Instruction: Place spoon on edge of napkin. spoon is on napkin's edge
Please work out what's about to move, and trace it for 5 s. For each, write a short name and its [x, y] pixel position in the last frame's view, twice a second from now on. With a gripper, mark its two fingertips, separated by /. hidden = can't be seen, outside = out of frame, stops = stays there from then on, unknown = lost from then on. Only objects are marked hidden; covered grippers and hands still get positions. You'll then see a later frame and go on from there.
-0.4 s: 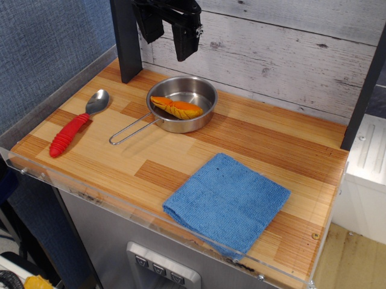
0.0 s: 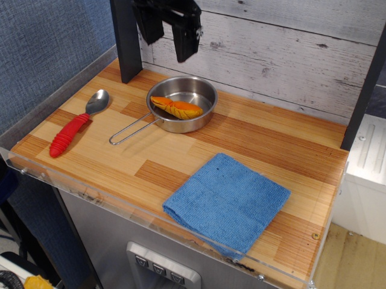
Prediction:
red-handled spoon: [79, 122] [79, 122] [79, 122] [79, 122] [79, 122] [78, 120] [73, 107] [81, 85] [144, 104] [210, 116] [245, 128]
black robot gripper: [153, 42]/[184, 60] [119, 71]/[149, 88] [85, 100]/[113, 116] [57, 125]/[84, 138] [57, 131]/[79, 141] [59, 128]/[76, 137] [52, 113]/[70, 123] [60, 94]/[78, 105] [123, 113]/[141, 125] [188, 126]/[207, 138] [224, 137]/[243, 150]

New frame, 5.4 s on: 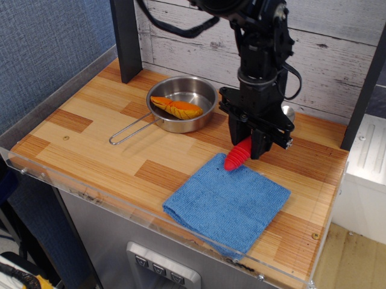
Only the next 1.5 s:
red-handled spoon: [259, 138] [263, 144] stops
black robot gripper: [239, 144]/[258, 157] [243, 150]/[264, 164] [232, 148]/[264, 170] [216, 110]/[252, 131]

